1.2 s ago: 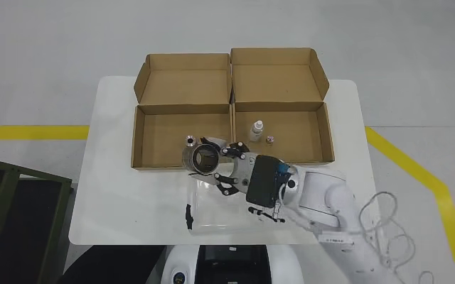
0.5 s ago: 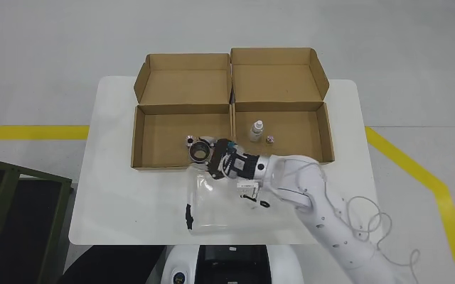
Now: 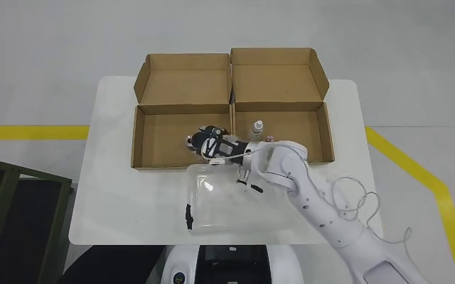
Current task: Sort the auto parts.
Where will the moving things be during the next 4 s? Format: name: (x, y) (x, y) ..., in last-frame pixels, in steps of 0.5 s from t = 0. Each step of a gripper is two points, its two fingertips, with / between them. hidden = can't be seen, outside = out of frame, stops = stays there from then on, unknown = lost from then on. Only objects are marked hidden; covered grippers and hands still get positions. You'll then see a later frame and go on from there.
large cylindrical metal sleeve: (202, 143) (207, 142) (212, 143) stops
robot's right gripper: (194, 150)/(202, 131) (196, 145)/(204, 128) (201, 143)/(209, 127) (199, 149)/(209, 128) (190, 151)/(211, 109) (212, 149)/(243, 104) (259, 162)/(299, 124) (301, 180)/(351, 148) (311, 187)/(364, 155)

